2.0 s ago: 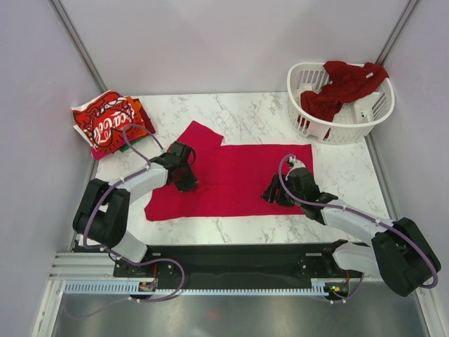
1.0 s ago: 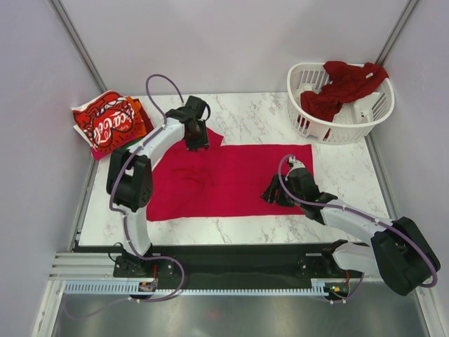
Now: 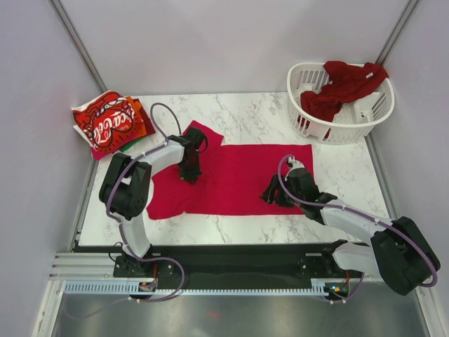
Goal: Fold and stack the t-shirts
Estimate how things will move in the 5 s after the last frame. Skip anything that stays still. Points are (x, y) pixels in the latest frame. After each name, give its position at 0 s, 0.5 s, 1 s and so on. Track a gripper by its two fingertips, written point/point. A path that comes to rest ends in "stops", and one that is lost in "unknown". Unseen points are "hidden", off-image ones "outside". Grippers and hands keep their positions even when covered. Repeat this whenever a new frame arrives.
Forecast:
robot's left gripper: (193, 182)/(193, 182) (183, 140)/(186, 139) (190, 166)/(193, 165) (192, 162)/(194, 162) (189, 150)/(191, 149) (178, 157)/(182, 156) (174, 193)/(178, 192) (174, 203)/(178, 201) (174, 212)/(178, 209) (175, 141)/(195, 134) (186, 110)/(200, 103)
robot's right gripper: (260, 197)/(273, 199) (260, 197)/(273, 199) (260, 197)/(273, 199) (260, 197)/(274, 199) (260, 197)/(274, 199) (260, 197)/(274, 199) (275, 193)/(288, 197) (290, 202)/(304, 211) (303, 204)/(319, 217) (282, 184)/(297, 191) (264, 207)/(278, 211)

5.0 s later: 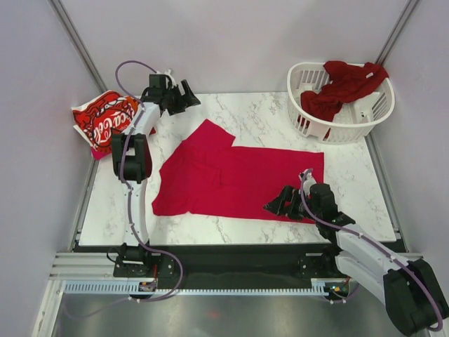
robot's left gripper: (186, 110)/(200, 103) (202, 123)/(213, 116) (217, 129)/(219, 128) (202, 134)/(202, 134) (190, 134)/(190, 134) (190, 140)/(190, 140) (193, 141)/(193, 141) (193, 141)/(193, 141) (198, 142)/(198, 142) (191, 143)/(191, 143) (180, 151)/(180, 151)
robot's right gripper: (264, 207)/(278, 211) (262, 205)/(276, 209) (262, 205)/(276, 209) (262, 203)/(276, 206) (285, 145)/(305, 153) (306, 151)/(322, 159) (309, 143)/(321, 149) (307, 147)/(320, 153) (306, 154)/(320, 160) (304, 152)/(317, 158) (302, 152)/(316, 158)

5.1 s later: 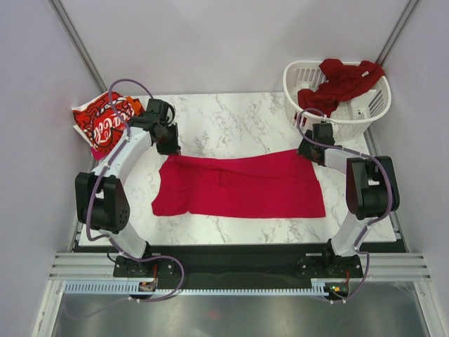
crimson t-shirt: (239, 186) (239, 187) (239, 187) (239, 186) (239, 184) (238, 180) (237, 177) (238, 176) (240, 182) (239, 192) (239, 192)
dark red t-shirt: (340, 86) (339, 85) (339, 84) (340, 85) (342, 86) (341, 93) (341, 96) stops
robot's left gripper: (179, 154)/(179, 154) (178, 156)/(178, 156) (178, 158)/(178, 158) (178, 157)/(178, 157) (178, 150)/(178, 150) (179, 141)/(179, 141) (181, 130)/(181, 130) (193, 124)/(193, 124) (185, 155)/(185, 155) (175, 178)/(175, 178) (165, 190)/(180, 190)
robot's right gripper: (300, 152)/(314, 157) (295, 149)/(307, 153) (295, 149)/(295, 150) (296, 153)/(296, 153) (301, 146)/(301, 146) (303, 150)/(303, 150) (309, 139)/(309, 139) (316, 141)/(316, 141) (318, 152)/(318, 152) (323, 176)/(323, 176) (314, 179)/(335, 191)

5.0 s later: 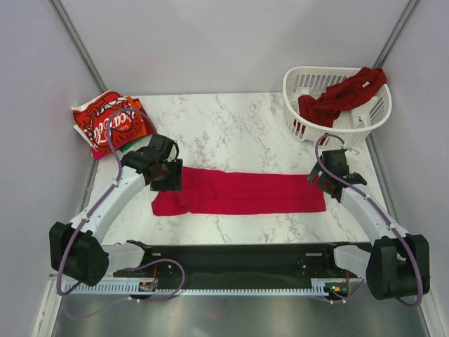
crimson t-shirt: (239, 192) (238, 192) (234, 189) (225, 177) (221, 175) (220, 175) (221, 174) (222, 172) (225, 167) stops
robot's left gripper: (166, 190)/(180, 190) (169, 188)/(182, 187) (181, 181)/(191, 181) (204, 126)/(218, 128) (193, 82)/(217, 87) (170, 176)/(191, 176) (173, 187)/(191, 188) (174, 188)/(192, 189) (174, 188)/(192, 189) (180, 197)/(196, 196) (191, 221)/(207, 219)
robot's right gripper: (314, 179)/(335, 191) (298, 169)/(317, 178) (281, 179)/(296, 184) (211, 217)/(230, 216) (218, 169)/(240, 166) (208, 112)/(226, 110) (222, 118)/(238, 117) (228, 119)/(228, 119) (234, 108)/(250, 112) (218, 115)/(239, 114) (242, 206)/(259, 206)

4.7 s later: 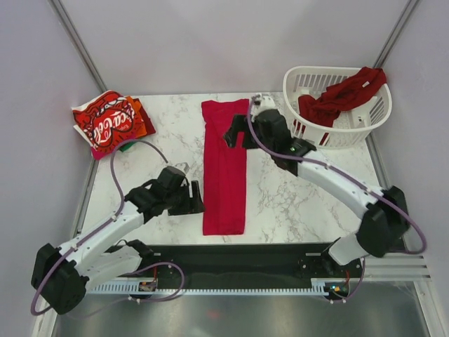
crimson t-shirt: (225, 166) (225, 166) (225, 166) (225, 166) (225, 166) (226, 168) (226, 158) (226, 149) (226, 147) stops
robot's left gripper: (187, 210)/(204, 208) (190, 229)/(206, 226) (190, 230)/(206, 228) (194, 229)/(208, 227) (203, 231)/(208, 230) (208, 228)/(208, 228) (211, 203)/(211, 203) (206, 175)/(206, 175) (207, 157)/(207, 157) (210, 145)/(220, 143) (197, 141)/(210, 137)
robot's right gripper: (225, 136)/(246, 135) (246, 222)/(260, 222) (237, 226)/(248, 227) (243, 229)/(243, 229) (243, 229)/(243, 229) (245, 230)/(245, 230) (241, 199)/(241, 199) (242, 170)/(242, 170) (243, 159)/(243, 159) (239, 139)/(254, 139) (243, 144)/(260, 143)

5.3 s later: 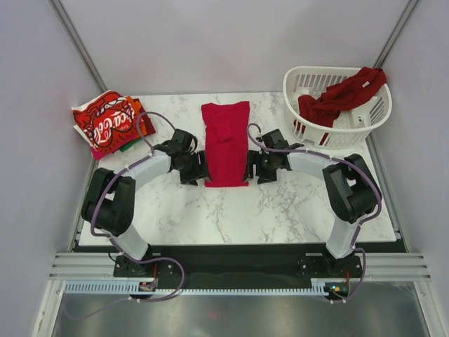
crimson t-shirt: (227, 145) (227, 145) (227, 145) (223, 166) (222, 171) (222, 167) (221, 165) (220, 161) (220, 161) (220, 160) (220, 154)
robot's left gripper: (197, 183)/(211, 180) (202, 184)/(214, 180) (210, 182)/(210, 182) (208, 197)/(208, 197) (197, 200)/(197, 200) (203, 161)/(203, 161) (206, 144)/(206, 144) (189, 135)/(202, 133) (215, 142)/(221, 141) (223, 147)/(228, 145) (214, 134)/(220, 131)
robot's right gripper: (243, 180)/(258, 182) (241, 182)/(250, 183) (245, 184)/(245, 184) (246, 200)/(246, 200) (242, 193)/(242, 193) (245, 159)/(245, 159) (242, 144)/(243, 144) (248, 133)/(265, 134) (230, 171)/(231, 171) (233, 184)/(235, 184) (233, 199)/(238, 198)

